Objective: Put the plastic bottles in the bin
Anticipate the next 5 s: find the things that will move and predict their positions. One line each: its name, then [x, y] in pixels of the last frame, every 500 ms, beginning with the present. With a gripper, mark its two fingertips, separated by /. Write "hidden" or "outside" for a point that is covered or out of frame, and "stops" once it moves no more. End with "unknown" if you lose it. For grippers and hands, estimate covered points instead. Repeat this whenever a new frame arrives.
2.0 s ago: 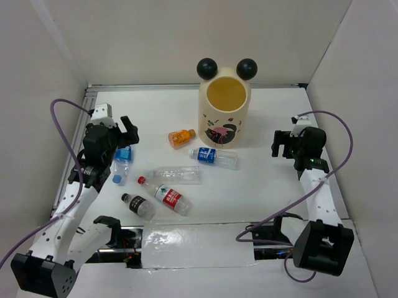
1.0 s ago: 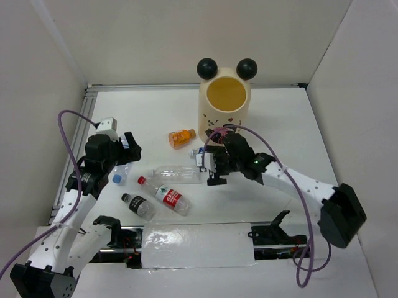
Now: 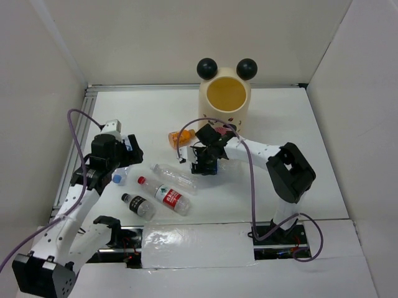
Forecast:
blue-label bottle with white cap: [216, 165] [200, 116] [218, 98] [224, 107] hidden hidden hidden hidden hidden hidden hidden
blue-label bottle with blue cap: [123, 161] [123, 161] [123, 161] [123, 161] [123, 159] [145, 131] [190, 84] [230, 83] [232, 86] [228, 104] [226, 112]
robot's left gripper: [121, 155]/[141, 152] [117, 155]/[137, 149] [115, 159]/[135, 152] [114, 162]/[135, 156] [112, 149]/[131, 147] [129, 139]/[131, 139] [199, 65]/[202, 67] [238, 71]/[241, 73] [234, 68]/[250, 81] [235, 65]/[255, 84] [112, 118]/[136, 113]
robot's right gripper: [203, 174]/[201, 160] [188, 119]/[184, 97] [212, 101]/[210, 81] [216, 106]/[213, 79] [235, 129]/[236, 100] [241, 125]/[241, 124] [241, 152]/[241, 152] [243, 164]/[243, 164] [243, 175]/[244, 153] [236, 168]/[235, 157] [191, 172]/[182, 152]

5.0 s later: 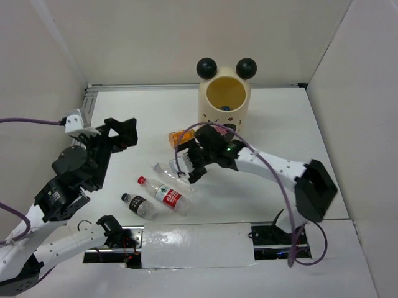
small orange bottle: [181, 138] hidden [185, 139] [170, 115] [216, 83] [232, 106] [235, 102] stops
black-label bottle: [139, 206] [139, 206] [139, 206] [139, 206] [139, 206] [139, 206] [139, 206] [139, 206] [178, 145] [222, 89] [220, 72]
robot's left gripper: [112, 123]/[135, 118] [106, 155]/[127, 147] [110, 167]/[130, 158] [123, 189]/[141, 173] [127, 196]/[145, 180] [129, 201]/[148, 186] [131, 213]/[147, 198] [139, 208]/[147, 201] [178, 152]/[191, 148] [217, 92]/[231, 94] [217, 85]/[230, 87]
robot's right gripper: [188, 170]/[180, 150] [174, 149]/[169, 131] [182, 146]/[177, 134] [162, 127]/[159, 110] [210, 91]/[210, 71] [219, 102]/[219, 77] [241, 119]/[243, 92] [254, 125]/[259, 100] [252, 133]/[253, 126] [249, 155]/[249, 152] [249, 159]/[250, 151]

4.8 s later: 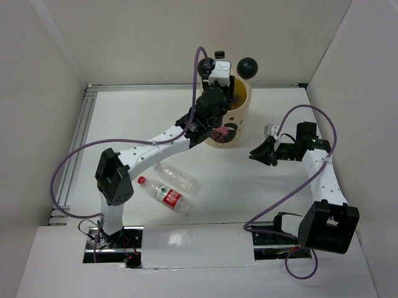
clear unlabelled bottle: [175, 177] [175, 177] [175, 177] [175, 177] [175, 175] [176, 135] [192, 96] [218, 87] [221, 96] [222, 99] [221, 100]
red-label bottle with red cap: [165, 196] [165, 196] [165, 196] [165, 196] [165, 196] [165, 196] [165, 196] [165, 196] [165, 196] [174, 182] [201, 118]
robot's left gripper: [216, 80]/[229, 81] [215, 89]/[237, 92] [209, 103]/[232, 107] [133, 172]/[150, 165] [125, 201]/[142, 190] [138, 211]/[153, 196] [151, 208]/[163, 191] [156, 206]/[168, 188] [154, 201]/[166, 184] [160, 190]/[167, 183] [199, 101]/[210, 99]
robot's right gripper: [249, 157]/[250, 153] [247, 169]/[250, 147] [228, 174]/[228, 169] [179, 170]/[185, 157] [165, 178]/[175, 166] [163, 174]/[167, 166] [189, 98]/[187, 86] [212, 97]/[209, 78] [220, 115]/[217, 91] [240, 133]/[241, 115] [245, 172]/[250, 155]

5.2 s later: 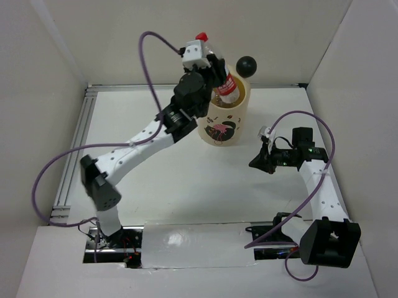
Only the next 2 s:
clear unlabelled bottle: [221, 101] [217, 100] [213, 98] stops
red-label bottle with red cap: [219, 71] [220, 75] [221, 96] stops
robot's left gripper: [210, 61]/[223, 59] [216, 63]/[228, 62] [209, 87]/[232, 84] [201, 79]/[228, 75] [150, 119]/[173, 120]
robot's right gripper: [249, 164]/[249, 164] [252, 164]/[252, 163] [252, 164]/[252, 163] [249, 173]/[256, 156] [253, 159]/[267, 149]

